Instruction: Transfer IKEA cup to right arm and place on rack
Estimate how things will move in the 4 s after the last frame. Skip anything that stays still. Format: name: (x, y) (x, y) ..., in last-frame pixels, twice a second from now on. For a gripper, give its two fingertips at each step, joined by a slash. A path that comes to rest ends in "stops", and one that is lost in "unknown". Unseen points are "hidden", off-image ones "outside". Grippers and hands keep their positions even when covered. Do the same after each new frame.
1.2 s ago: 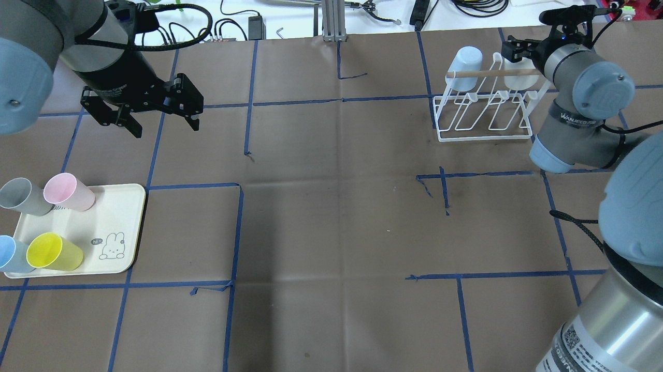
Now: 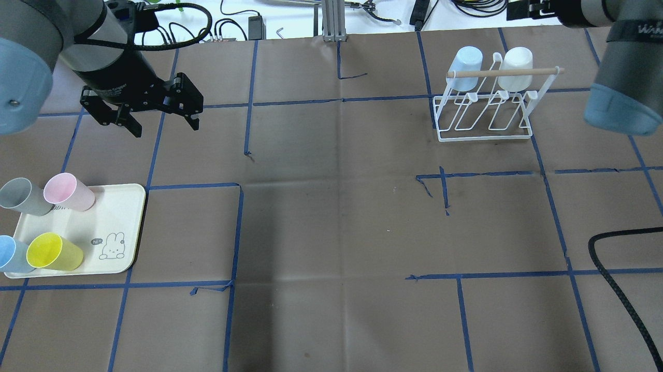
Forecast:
robot's right gripper: (513, 11)/(561, 5) (506, 51)/(556, 46) (487, 96)/(540, 96) (451, 110)/(507, 111) (451, 115)/(509, 116) stops

